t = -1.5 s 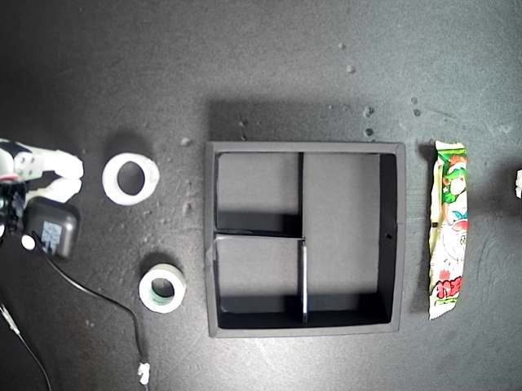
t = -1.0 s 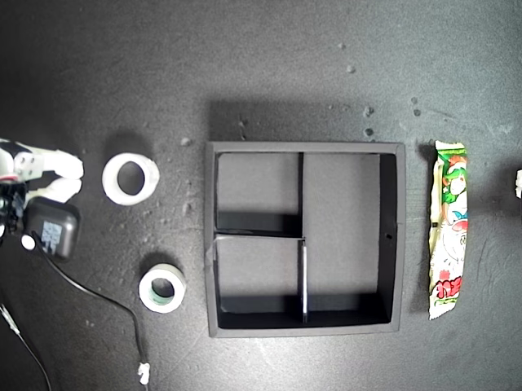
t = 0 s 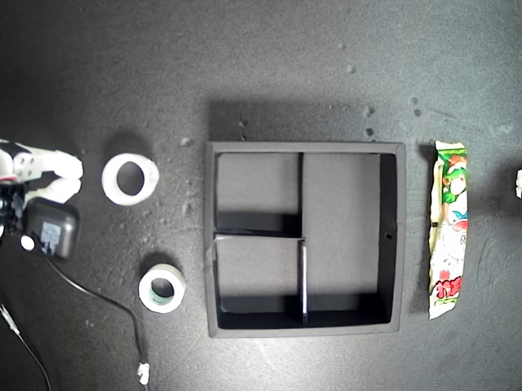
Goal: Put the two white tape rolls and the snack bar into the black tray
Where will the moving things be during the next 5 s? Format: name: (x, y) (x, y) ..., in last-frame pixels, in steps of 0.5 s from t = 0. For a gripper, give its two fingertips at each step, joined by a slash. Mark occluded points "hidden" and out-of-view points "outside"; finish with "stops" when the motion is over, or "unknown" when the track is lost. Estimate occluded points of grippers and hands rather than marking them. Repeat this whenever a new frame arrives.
white tape roll: (130, 178) (130, 178) (130, 178) (130, 178) (130, 178) (130, 178) (128, 178) (132, 176) (165, 222) (217, 221) (244, 206)
colorful wrapped snack bar: (449, 230) (449, 230) (449, 230) (449, 230) (449, 230) (449, 230) (449, 230) (453, 228) (454, 228) (465, 226) (406, 230)
robot's left gripper: (68, 180)/(68, 180) (68, 180)/(68, 180) (88, 186)/(88, 185) (118, 217)/(124, 196) (107, 225)/(116, 208) (119, 213)/(128, 195) (121, 200)/(127, 188) (128, 196)/(129, 193) (159, 237)/(161, 235) (203, 248)/(205, 246) (233, 222)/(234, 220)
robot's right gripper: outside outside (499, 186)/(499, 186) (503, 191)/(503, 191) (483, 197)/(483, 195) (483, 218)/(483, 201) (443, 247)/(418, 238) (478, 245)/(442, 231) (464, 228)/(446, 217) (471, 212)/(469, 211) (390, 226)/(388, 225)

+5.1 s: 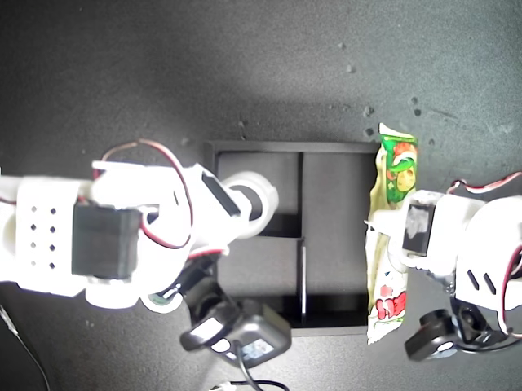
white tape roll with green core: (162, 288) (162, 288) (162, 288) (162, 288) (162, 288) (157, 284) (146, 284) (210, 298) (268, 304) (273, 296) (273, 296)
colorful wrapped snack bar: (391, 231) (374, 228) (358, 226) (345, 224) stops
robot's left gripper: (229, 221)/(231, 219) (234, 223)/(247, 210) (195, 237)/(214, 213) (134, 330)/(148, 313) (144, 323)/(158, 305) (145, 314)/(157, 296) (141, 294)/(143, 292) (204, 307)/(206, 304) (244, 316)/(262, 298) (175, 282)/(176, 280) (81, 198)/(82, 197)
robot's right gripper: (382, 225)/(379, 224) (371, 227)/(369, 226) (359, 213)/(357, 212) (382, 212)/(353, 200) (423, 225)/(423, 224) (477, 201)/(477, 201) (518, 233)/(518, 233) (494, 213)/(494, 213) (490, 216)/(490, 216) (488, 214)/(488, 213) (488, 201)/(488, 201)

